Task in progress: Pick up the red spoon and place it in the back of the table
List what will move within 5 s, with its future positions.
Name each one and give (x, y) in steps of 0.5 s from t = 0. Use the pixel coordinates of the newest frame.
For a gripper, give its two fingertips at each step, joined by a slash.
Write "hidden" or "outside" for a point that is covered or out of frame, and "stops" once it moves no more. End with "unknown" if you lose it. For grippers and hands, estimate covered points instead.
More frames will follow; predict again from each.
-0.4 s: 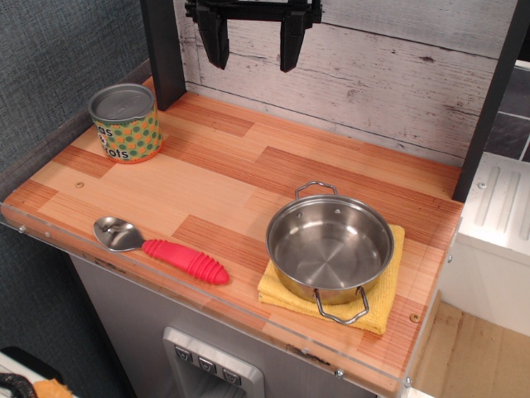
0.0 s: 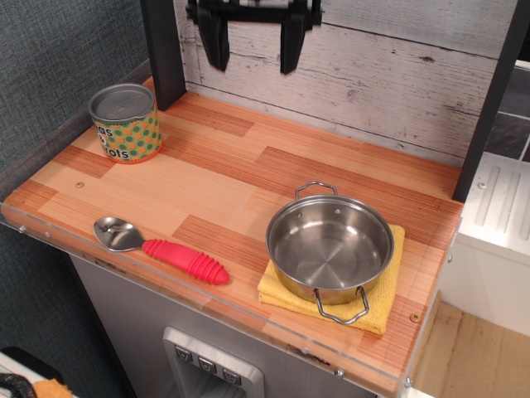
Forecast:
red-handled spoon: (161, 251) (161, 251) (161, 251) (161, 251) (161, 251) (163, 251) (166, 242) (159, 220) (182, 157) (235, 115) (281, 125)
black robot gripper: (222, 70)/(287, 74) (203, 128)/(258, 116) (184, 186)/(230, 159) (169, 238)/(206, 199) (168, 261)/(203, 223) (170, 273)/(199, 240) (174, 265)/(191, 243) (167, 240)/(184, 219) (192, 174)/(206, 155) (246, 135)/(257, 117) (291, 144)/(300, 126)

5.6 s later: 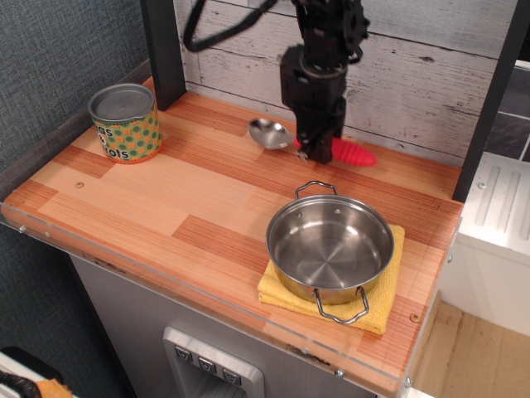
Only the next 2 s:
red-handled spoon: (312, 144) (315, 150) (315, 155) stops
black robot gripper: (321, 163)/(329, 144) (323, 168)/(331, 148) (316, 167)/(336, 133) (275, 126)/(308, 95) (210, 97)/(264, 79)

